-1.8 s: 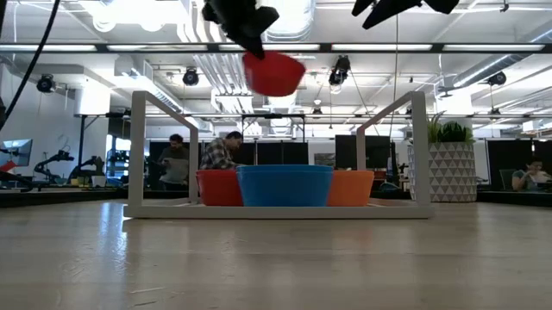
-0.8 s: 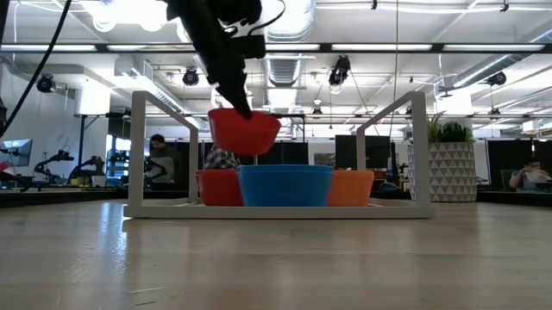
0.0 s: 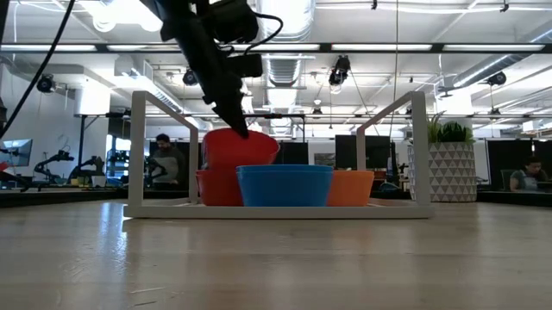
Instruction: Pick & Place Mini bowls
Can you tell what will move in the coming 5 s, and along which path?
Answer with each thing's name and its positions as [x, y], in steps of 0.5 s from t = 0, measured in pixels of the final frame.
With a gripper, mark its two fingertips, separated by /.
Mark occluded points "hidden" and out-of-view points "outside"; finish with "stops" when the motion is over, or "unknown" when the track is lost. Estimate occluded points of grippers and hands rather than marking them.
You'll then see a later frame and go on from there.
red mini bowl: [240, 152] [234, 183] stops
left gripper: [247, 138]/[245, 138] [253, 133]/[247, 131] [270, 90]/[263, 86] [262, 46]/[258, 43] [251, 8]/[248, 6] outside outside outside outside outside outside

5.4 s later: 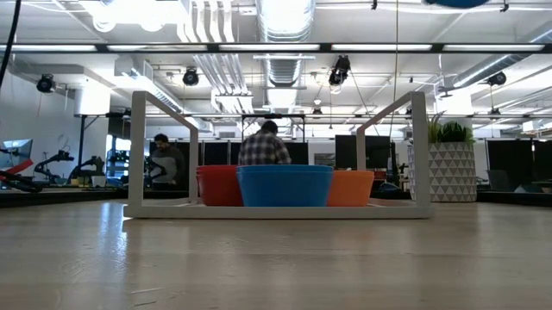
blue mini bowl: [455, 0] [376, 3] [335, 33] [298, 79] [289, 152] [291, 157] [290, 170] [290, 179] stops
right gripper: outside [388, 0]/[386, 0] [344, 30]/[345, 31] [305, 75]/[306, 77] [296, 151]/[297, 152] [296, 153]/[297, 155] [288, 155]/[290, 154] [286, 136]/[289, 134] [298, 93]/[300, 92] [313, 61]/[316, 60] [330, 37]/[332, 37]

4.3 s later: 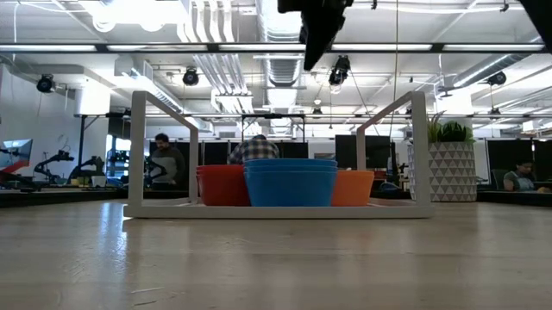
left gripper: outside outside [234, 80]/[231, 77] [246, 102]/[244, 99] [261, 139]/[263, 136] [262, 171]/[264, 168] [264, 184]/[266, 181] [261, 188]/[263, 184] [261, 188]/[262, 185] [261, 188]/[262, 186] [266, 183]/[266, 182]
right gripper: [306, 71]/[309, 70] [323, 47]/[326, 46] [341, 23]/[343, 22] [348, 13]/[350, 12] stops

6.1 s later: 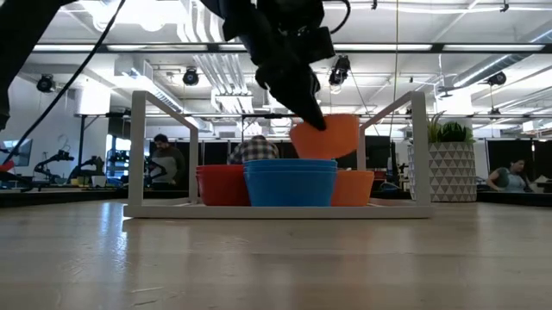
orange mini bowl: [326, 137] [330, 152] [334, 167] [336, 183] stops
left gripper: [324, 130]/[322, 128] [329, 147]/[326, 145] [332, 155]/[328, 152] [334, 149]/[326, 143] [312, 95]/[308, 90] [272, 33]/[270, 29] [215, 6]/[216, 4] [170, 0]/[172, 0] [135, 0]/[138, 0] [109, 1]/[112, 1] [116, 7]/[117, 6]
right gripper: outside outside outside outside outside outside outside [423, 0]/[424, 0] [444, 0]/[445, 0] [462, 0]/[462, 0] [467, 0]/[467, 0]

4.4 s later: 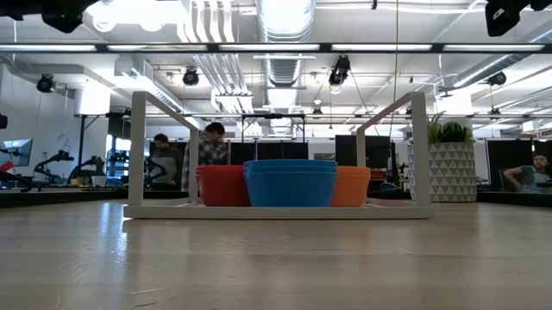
left gripper: [108, 0]/[110, 0] [115, 6]/[116, 5] [122, 12]/[122, 10] [137, 37]/[137, 35] [145, 58]/[145, 55] [147, 70]/[147, 67] [148, 80]/[148, 77] stops
right gripper: [461, 0]/[461, 0] [466, 0]/[466, 0] [470, 0]/[470, 0] [459, 15]/[459, 15] [441, 54]/[442, 52] [434, 80]/[434, 77] stops

